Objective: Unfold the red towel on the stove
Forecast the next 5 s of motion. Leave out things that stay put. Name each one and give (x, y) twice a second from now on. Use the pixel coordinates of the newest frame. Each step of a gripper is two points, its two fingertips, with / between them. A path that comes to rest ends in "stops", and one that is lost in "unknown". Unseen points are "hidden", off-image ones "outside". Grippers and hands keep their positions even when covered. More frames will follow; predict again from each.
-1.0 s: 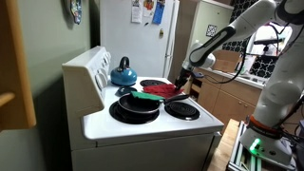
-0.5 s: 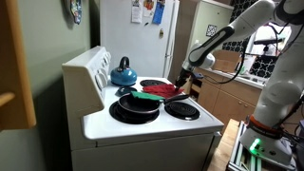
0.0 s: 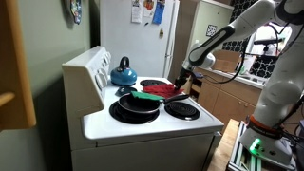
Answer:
gripper: (177, 90)/(175, 91) (178, 90)/(174, 90) (176, 91)/(175, 91) (175, 91)/(175, 91) (172, 82)/(172, 82) (170, 75)/(170, 75) (169, 74)/(169, 74) (170, 76)/(170, 76) (173, 77)/(169, 75) (177, 71)/(168, 69) (176, 68)/(168, 67)

